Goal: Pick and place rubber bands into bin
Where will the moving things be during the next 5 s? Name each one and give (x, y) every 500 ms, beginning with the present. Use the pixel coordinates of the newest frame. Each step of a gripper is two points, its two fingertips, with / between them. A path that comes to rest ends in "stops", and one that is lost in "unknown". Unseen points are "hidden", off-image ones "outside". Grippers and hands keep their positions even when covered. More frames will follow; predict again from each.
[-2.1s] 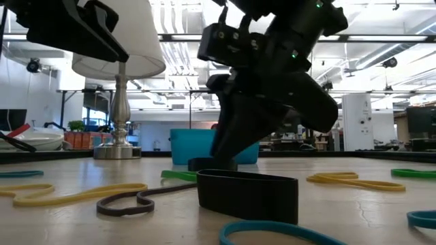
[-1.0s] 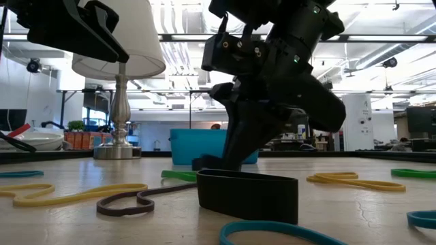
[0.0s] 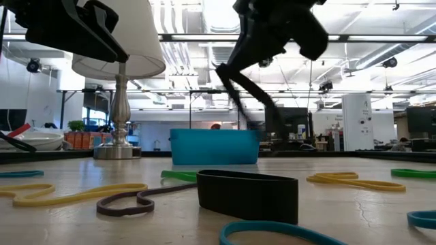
wide black rubber band: (251, 105) (233, 102) (228, 108) (229, 117) (223, 140) (218, 159) stops
robot's left gripper: (125, 58)/(116, 58) (125, 58)/(116, 58) (125, 58)/(116, 58) (125, 58)/(116, 58) (125, 59)/(116, 58) (122, 66)/(114, 66) (93, 101)/(84, 99) (51, 143)/(38, 143) (33, 159)/(20, 161) (16, 164)/(4, 165) outside
robot's right gripper: (229, 72)/(229, 72) (222, 73)/(222, 73) (222, 78)/(222, 78) (221, 88)/(221, 88) (224, 101)/(224, 100) (238, 102)/(236, 99) (276, 95)/(271, 95) (302, 82)/(297, 82) (309, 21)/(306, 22) (366, 10)/(361, 12) outside

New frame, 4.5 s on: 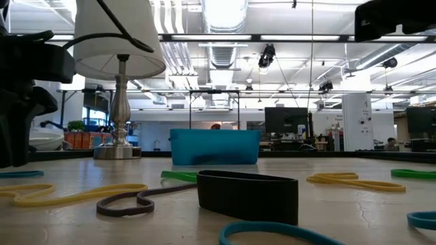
teal rubber band: (15, 174) (14, 175) (13, 175) (17, 176) (19, 176) (19, 176) (19, 176) (19, 176) (19, 176) (20, 176) (27, 171)
robot's left gripper: (16, 164)/(4, 165) outside outside (11, 160)/(10, 160) (18, 151)/(18, 151) outside outside outside outside outside (6, 167)/(6, 167)
robot's right gripper: (366, 10)/(361, 12) outside outside outside outside outside outside stops

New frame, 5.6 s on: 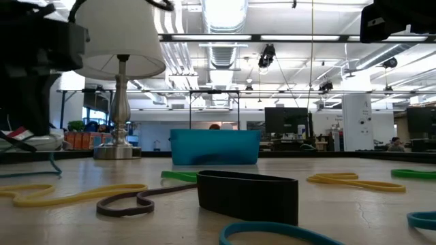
teal rubber band: (26, 157) (78, 121) (141, 83) (153, 92) (215, 86) (212, 128) (221, 136) hidden hidden hidden hidden
robot's left gripper: (44, 132)/(44, 132) (99, 92)/(99, 92) (144, 45)/(144, 45) (161, 58)/(161, 58) (206, 61)/(206, 61) (212, 109)/(212, 109) (220, 116)/(220, 116) (219, 114)/(221, 118) (208, 64)/(210, 68) outside outside
robot's right gripper: outside/(376, 2) outside/(376, 2) outside/(376, 3) outside/(376, 3) outside/(376, 3) (382, 1)/(376, 4) (383, 5)/(376, 8) (382, 8)/(376, 11) (382, 13)/(376, 15) (379, 15)/(372, 17) (360, 40)/(354, 43)

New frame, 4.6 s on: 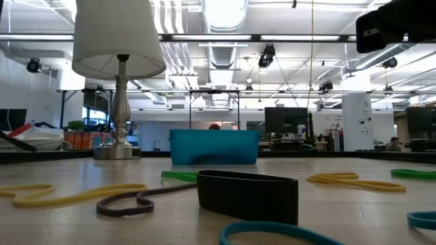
green rubber band: (417, 174) (417, 174) (417, 174) (417, 174) (417, 174) (415, 174) (406, 169) (340, 136) (275, 103) (238, 103) (228, 129)
robot's right gripper: (376, 14)/(370, 17) (360, 52)/(355, 54) (405, 118)/(397, 119) (430, 149)/(413, 147) outside/(428, 165) outside/(435, 178) outside (341, 119)/(341, 119) (264, 65)/(264, 65) (231, 91)/(231, 91) (223, 121)/(223, 121)

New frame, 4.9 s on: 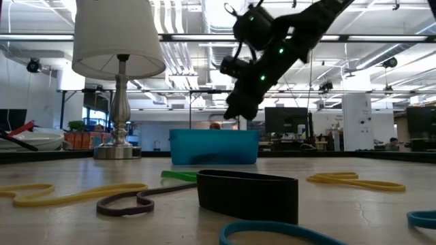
green rubber band: hidden hidden hidden hidden hidden hidden hidden hidden hidden (25, 150) (113, 112)
robot's left gripper: outside outside (98, 8)/(86, 9) (33, 67)/outside outside outside outside outside outside (21, 134)/(21, 134) (143, 80)/(143, 80)
robot's right gripper: (225, 118)/(225, 118) (217, 123)/(219, 120) (225, 93)/(226, 89) (290, 1)/(285, 4) outside outside stops

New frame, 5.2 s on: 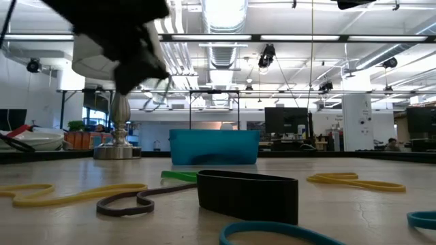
green rubber band: (157, 93) (188, 104) (200, 114) (198, 125) hidden hidden hidden hidden hidden hidden hidden
green rubber band: (185, 176) (185, 176) (185, 176) (185, 176) (185, 176) (185, 176) (186, 177) (186, 177) (190, 157) (197, 124) (200, 105)
robot's left gripper: (166, 75)/(166, 75) (202, 86)/(202, 86) (202, 103)/(203, 105) (207, 105)/(209, 109) (209, 100)/(211, 104) (188, 74)/(188, 76) (172, 144)/(165, 150) (173, 171)/(167, 175) (169, 197)/(162, 203) (182, 169)/(182, 169) (198, 99)/(198, 99)
robot's right gripper: outside outside outside/(332, 0) outside/(333, 1) outside/(333, 2) (342, 5)/(335, 8) stops

